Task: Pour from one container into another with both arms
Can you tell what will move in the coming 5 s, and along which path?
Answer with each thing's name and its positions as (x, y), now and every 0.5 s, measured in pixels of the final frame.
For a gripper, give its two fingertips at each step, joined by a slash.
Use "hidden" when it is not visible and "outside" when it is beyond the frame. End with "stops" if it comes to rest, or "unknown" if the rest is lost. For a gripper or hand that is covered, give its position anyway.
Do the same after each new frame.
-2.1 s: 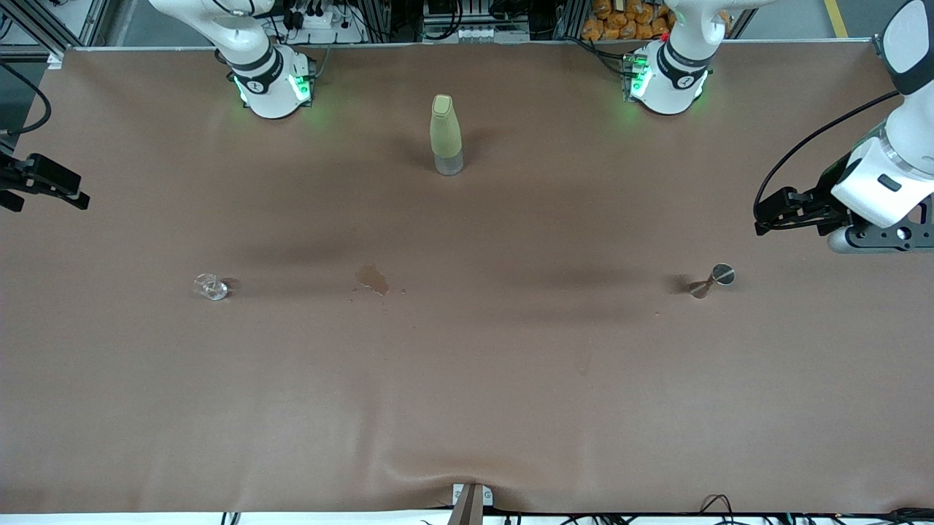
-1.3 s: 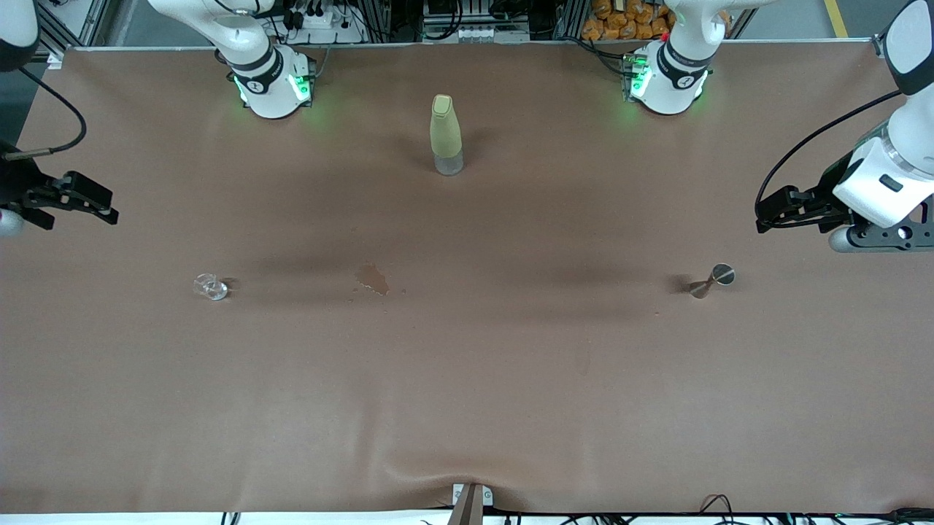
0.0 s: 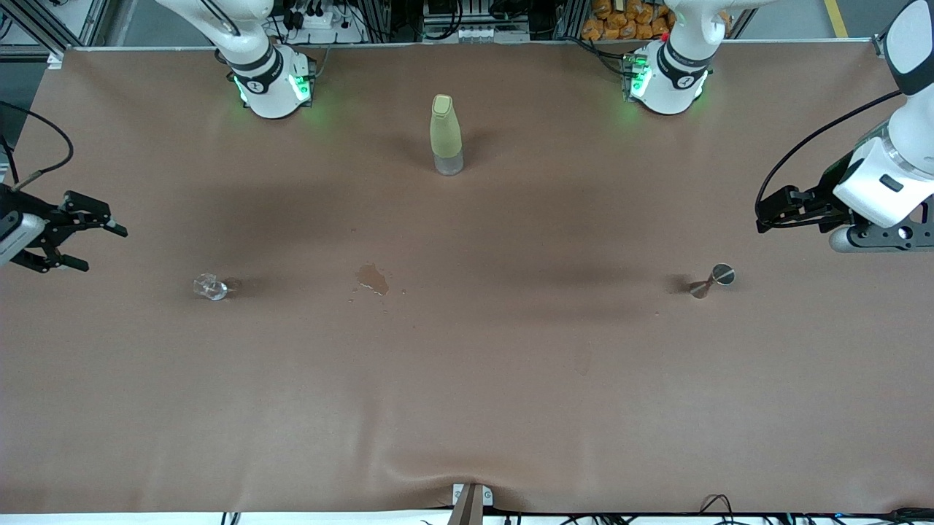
robot's left gripper: (761, 229)/(818, 228) (761, 229)/(818, 228) (761, 229)/(818, 228) (761, 229)/(817, 228) (776, 222)/(829, 237) (807, 237)/(835, 276) (772, 249)/(779, 294) (752, 251)/(754, 292) (731, 257)/(734, 296) (717, 263)/(721, 301) (706, 267)/(709, 300)
robot's right gripper: (88, 266)/(124, 234) (109, 269)/(132, 229) (157, 285)/(172, 245) (172, 296)/(185, 258) (184, 300)/(195, 262) (199, 301)/(210, 264) (203, 307)/(214, 270) (210, 307)/(220, 272) (214, 303)/(221, 278) (215, 301)/(220, 282) (199, 309)/(204, 289)

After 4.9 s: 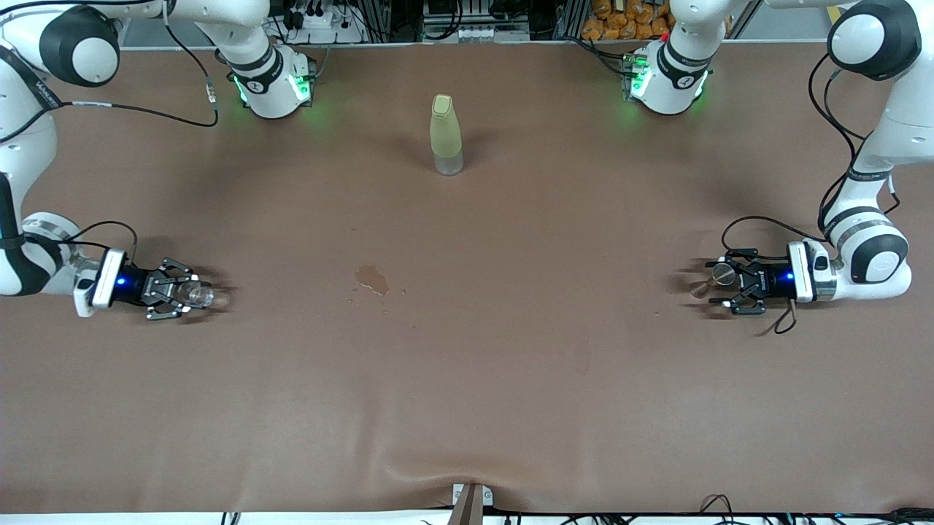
small clear glass: (201, 296) (185, 310) (168, 324) (164, 326) (176, 325) (190, 321) (242, 295) (289, 258) (329, 233) (365, 216) (372, 209)
metal jigger: (712, 280) (713, 283) (714, 287) (712, 298) (643, 303) (521, 288) (422, 264) (402, 265) (392, 265) (381, 262) (379, 264)
robot's left gripper: (706, 267)/(710, 300) (702, 272)/(705, 297) (700, 287)/(701, 292) (698, 299)/(699, 303) (617, 302)/(617, 306) (495, 291)/(495, 295) (403, 265)/(403, 269) (381, 269)/(381, 273) (367, 265)/(367, 268) (359, 263)/(359, 267) (359, 268)/(359, 272)
robot's right gripper: (203, 307)/(208, 287) (180, 325)/(186, 303) (172, 339)/(178, 315) (172, 342)/(177, 316) (182, 340)/(187, 313) (199, 336)/(204, 309) (256, 312)/(262, 285) (308, 268)/(313, 242) (344, 249)/(349, 226) (376, 231)/(381, 207) (386, 222)/(390, 197)

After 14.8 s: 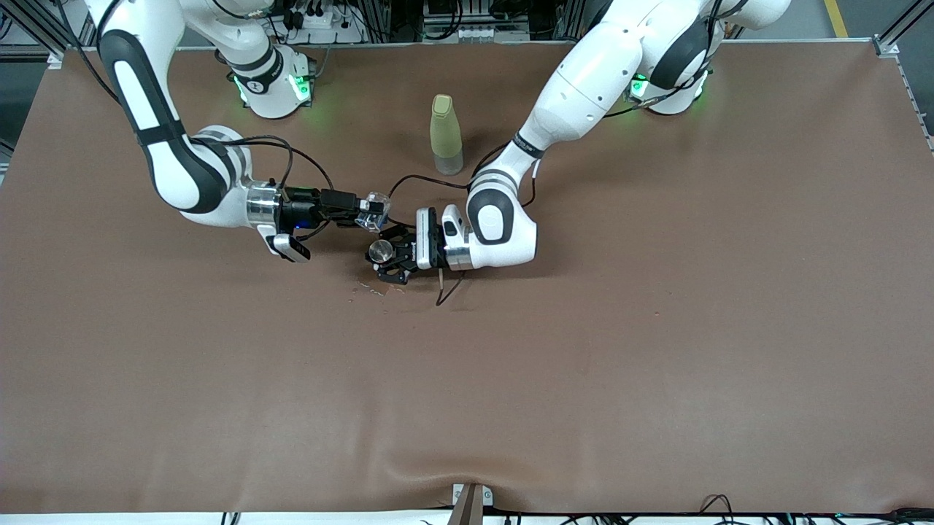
small clear glass: (374, 213) (374, 213) (374, 214) (359, 216) (252, 226) (197, 253) (182, 261) (191, 264) (201, 270) (205, 273) (207, 275)
metal jigger: (382, 257) (382, 257) (382, 257) (386, 262) (418, 284) (480, 290) (573, 283) (654, 277) (688, 262) (703, 252) (711, 252)
robot's left gripper: (360, 255)/(360, 259) (360, 255)/(360, 259) (360, 255)/(360, 259) (362, 259)/(362, 263) (392, 285)/(392, 289) (457, 287)/(457, 291) (552, 275)/(551, 280) (631, 275)/(632, 279) (671, 263)/(672, 267) (690, 252)/(691, 255) (696, 253)/(697, 257)
robot's right gripper: (390, 217)/(387, 209) (389, 218)/(386, 211) (390, 219)/(386, 213) (380, 224)/(376, 213) (269, 232)/(263, 212) (211, 264)/(209, 242) (190, 273)/(190, 250) (204, 274)/(205, 253) (208, 281)/(209, 262) (211, 285)/(213, 265) (208, 289)/(210, 262)

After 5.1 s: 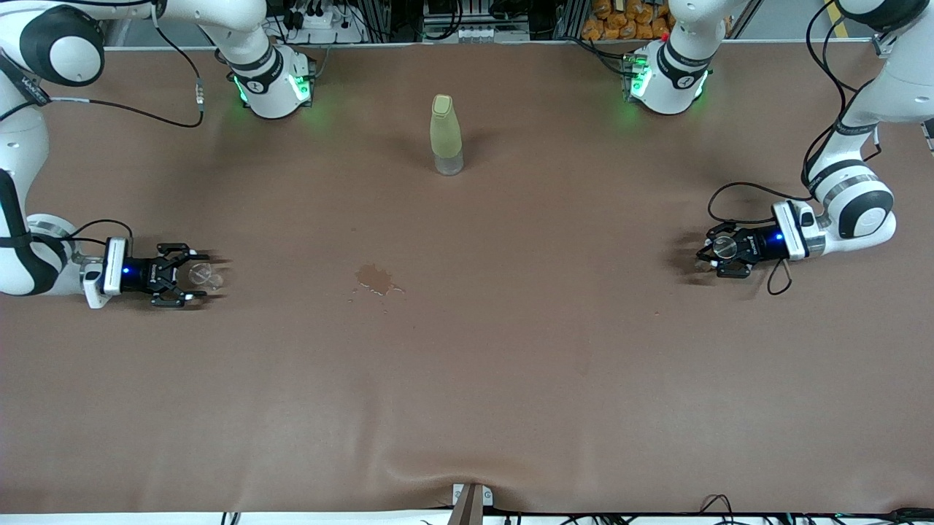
robot's left gripper: (695, 255)/(696, 258) (694, 258)/(695, 261) (693, 258)/(694, 264) (693, 251)/(699, 272) (698, 251)/(705, 274) (729, 251)/(737, 277) (808, 256)/(819, 299) (841, 259)/(856, 301) (797, 262)/(829, 279) (779, 262)/(829, 262) (773, 268)/(825, 267)
robot's right gripper: (205, 292)/(208, 260) (187, 293)/(187, 254) (139, 306)/(137, 259) (74, 291)/(82, 235) (76, 252)/(106, 205) (14, 217)/(73, 201) (3, 196)/(63, 195) (5, 191)/(66, 191) (20, 195)/(81, 193) (25, 200)/(84, 197) (32, 203)/(90, 199)

